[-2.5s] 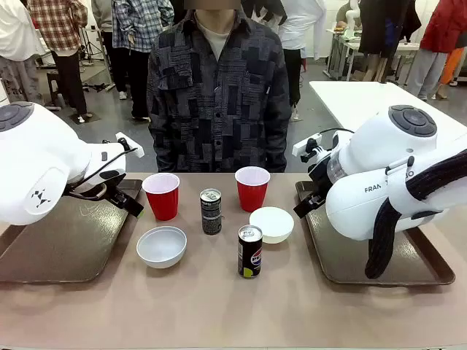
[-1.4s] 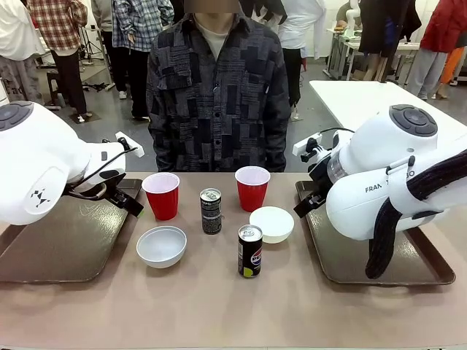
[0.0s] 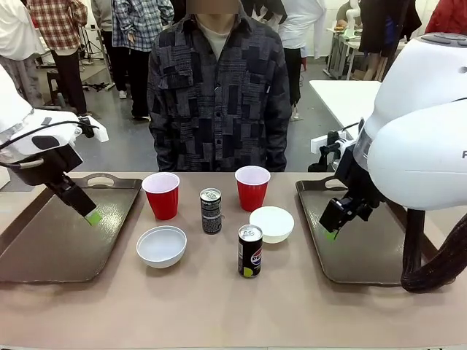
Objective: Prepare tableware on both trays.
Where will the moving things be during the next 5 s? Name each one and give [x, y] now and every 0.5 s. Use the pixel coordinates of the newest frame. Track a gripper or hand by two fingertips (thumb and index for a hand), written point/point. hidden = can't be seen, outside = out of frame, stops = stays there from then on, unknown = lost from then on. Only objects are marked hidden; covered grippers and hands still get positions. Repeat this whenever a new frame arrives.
black soda can: [211, 211] [211, 211] [211, 211] [211, 211] [211, 211] [211, 211] [211, 211] [209, 165] [190, 125] [162, 111] [112, 129]
hand on the left: outside outside outside outside [152, 167]/[144, 172] [184, 150]/[180, 159] [213, 192]/[200, 204] [222, 159]/[214, 175] [203, 117]/[199, 135] [174, 102]/[167, 119] [124, 123]/[108, 133]
robot's left gripper: [96, 222]/[77, 206] [52, 203]/[50, 211] [20, 195]/[11, 214] [14, 188]/[1, 206] stops
robot's right gripper: [361, 218]/[329, 234] [392, 203]/[378, 190] [451, 221]/[436, 197] [460, 227]/[441, 203] [461, 228]/[442, 204] [461, 228]/[442, 204] [461, 228]/[442, 204] [449, 225]/[425, 205] [373, 205]/[330, 201] [341, 204]/[303, 204] [340, 204]/[302, 205]

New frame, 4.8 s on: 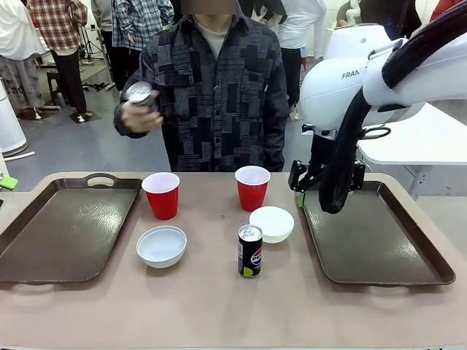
black soda can: [144, 102] [64, 169] [60, 190] stops
red plastic cup: [252, 188] [252, 188] [252, 188] [252, 188] [252, 188] [252, 188] [252, 188] [252, 188] [252, 188] [250, 188] [266, 181]
white bowl: [271, 225] [271, 225] [271, 225] [271, 225] [271, 223] [270, 221] [269, 214] [285, 196] [316, 180] [351, 174] [357, 179]
hand on the left: [157, 93]/[147, 110] [76, 167]/[50, 167] [69, 192]/[44, 189] [86, 172]/[77, 172] outside outside outside outside outside outside outside
hand on the right: outside outside outside outside outside outside outside outside [258, 152]/[259, 163] [250, 176]/[266, 183] [257, 176]/[280, 182]
robot's right gripper: [341, 204]/[302, 205] [324, 211]/[289, 211] [305, 221]/[280, 221] [296, 219]/[288, 219] [296, 220]/[294, 220] [295, 218]/[294, 218] [289, 209]/[288, 209] [303, 184]/[302, 184] [341, 171]/[340, 171] [386, 171]/[385, 171] [379, 168]/[378, 168]

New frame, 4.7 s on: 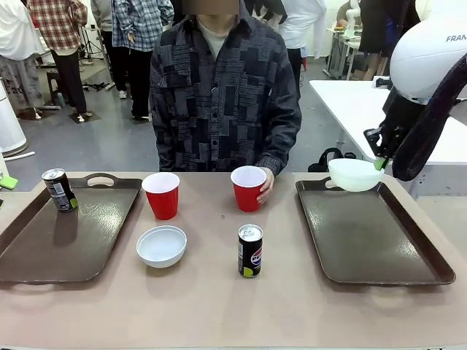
red plastic cup: [248, 188] [278, 176] [305, 183] [333, 189] [344, 192] stops
white bowl: [356, 174] [358, 182] [373, 194] [388, 207] [383, 214] [369, 219] [369, 226] [371, 228] stops
hand on the right: [239, 184]/[260, 190] [269, 171]/[293, 176] [293, 173]/[322, 176] [317, 174]/[350, 175] [338, 167]/[358, 166] outside outside outside outside outside outside
robot's right gripper: [380, 168]/[379, 168] [382, 175]/[381, 175] [404, 198]/[403, 199] [422, 196]/[421, 196] [409, 202]/[408, 202] [386, 211]/[385, 211] [396, 221]/[386, 222] [408, 212]/[380, 215] [429, 206]/[398, 209] [437, 193]/[402, 196] [440, 194]/[405, 198]

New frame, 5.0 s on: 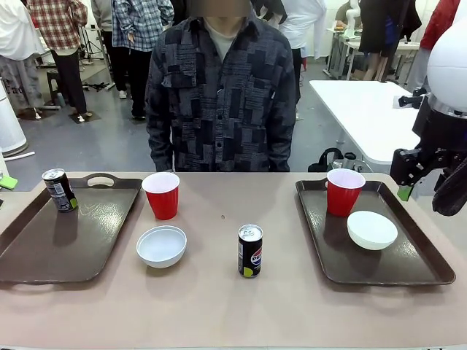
red plastic cup: [162, 195] [162, 195] [162, 195] [175, 162] [196, 107] [208, 76] [213, 62] [166, 147] [80, 200] [75, 206] [75, 206]
hand on the left: outside outside [177, 193]/[150, 209] [179, 163]/[172, 176] [182, 113]/[209, 121] [188, 84]/[224, 89] [196, 69]/[224, 73] [166, 138]/[160, 149] [101, 187]/[73, 190] [103, 188]/[86, 187] outside
robot's left gripper: [15, 189]/[3, 208] [16, 188]/[3, 207] [36, 160]/[11, 177] [92, 169]/[55, 176] [117, 200]/[78, 198] [116, 199]/[77, 197] [127, 194]/[88, 192] [156, 215]/[119, 212] [98, 252]/[57, 239] [113, 240]/[73, 231] [154, 229]/[117, 224]
robot's right gripper: [440, 194]/[405, 198] [439, 194]/[405, 197] outside/[446, 160] outside outside stops

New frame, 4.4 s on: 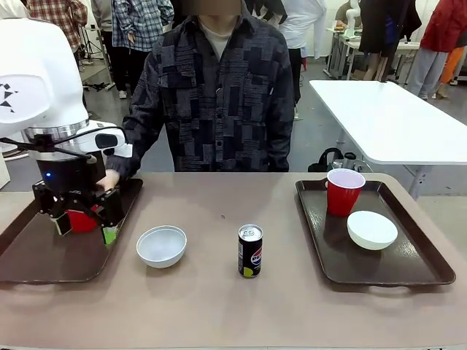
black Pepsi can: [250, 252] [250, 252] [250, 252] [250, 252] [250, 252] [250, 252] [250, 252] [250, 252] [250, 252] [258, 236] [267, 220]
pale blue-grey bowl: [161, 246] [161, 246] [161, 246] [161, 246] [163, 247] [169, 243] [146, 230] [77, 217] [69, 218] [62, 225] [55, 233]
hand on the right: outside outside outside outside outside outside outside [263, 156]/[263, 168] [257, 203]/[270, 214] [256, 206]/[268, 215] [255, 208]/[266, 217]
robot's left gripper: [108, 244]/[68, 235] [148, 228]/[111, 223] [162, 242]/[127, 238] [159, 251]/[140, 249] [156, 248]/[146, 247] [152, 245]/[150, 245] [126, 231]/[124, 231] [62, 222]/[61, 222] [53, 222]/[51, 222] [49, 227]/[47, 227] [41, 237]/[39, 237]

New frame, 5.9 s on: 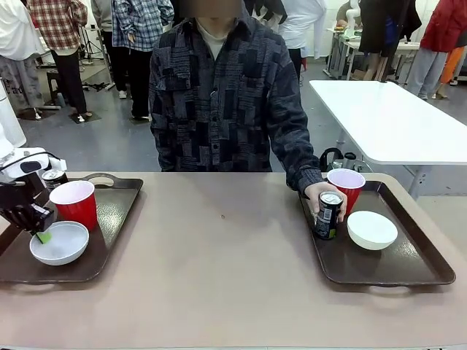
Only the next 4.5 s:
hand on the right: [316, 211]/[341, 214] [289, 173]/[302, 181] outside outside outside outside outside outside outside outside
robot's left gripper: [50, 241]/[37, 239] [44, 234]/[18, 229] [23, 214]/outside [24, 195]/outside [23, 194]/outside [25, 192]/outside outside outside outside outside

